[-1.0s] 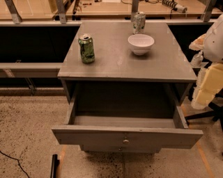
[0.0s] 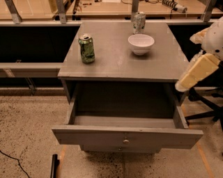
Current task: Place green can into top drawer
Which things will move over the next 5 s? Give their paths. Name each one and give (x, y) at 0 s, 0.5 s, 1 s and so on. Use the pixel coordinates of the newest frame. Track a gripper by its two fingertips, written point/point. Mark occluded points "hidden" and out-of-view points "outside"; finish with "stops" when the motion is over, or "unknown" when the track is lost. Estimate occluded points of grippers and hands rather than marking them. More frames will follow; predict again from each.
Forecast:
white robot gripper with tan fingers: (178, 88)/(191, 39) (159, 63)/(179, 25) (146, 47)/(170, 15) (135, 51)/(161, 23) (115, 56)/(141, 33) (115, 55)/(140, 33) (108, 53)/(132, 34) (98, 52)/(120, 35) (84, 52)/(104, 36) (77, 55)/(93, 39) (76, 55)/(86, 43)

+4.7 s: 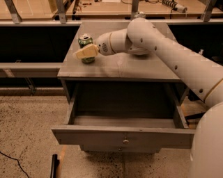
green can: (87, 49) (83, 50) (86, 49) (98, 50) (119, 56) (123, 69) (128, 82) (118, 93) (111, 96) (107, 99) (108, 107)
white robot gripper with tan fingers: (75, 56)/(89, 40) (76, 55)/(84, 44) (82, 54)/(88, 46) (93, 55)/(101, 47) (113, 61)/(122, 52) (117, 75)/(126, 65) (122, 89)/(131, 79) (114, 99)/(121, 89) (109, 102)/(115, 91) (106, 105)/(111, 93) (106, 115)/(112, 95)

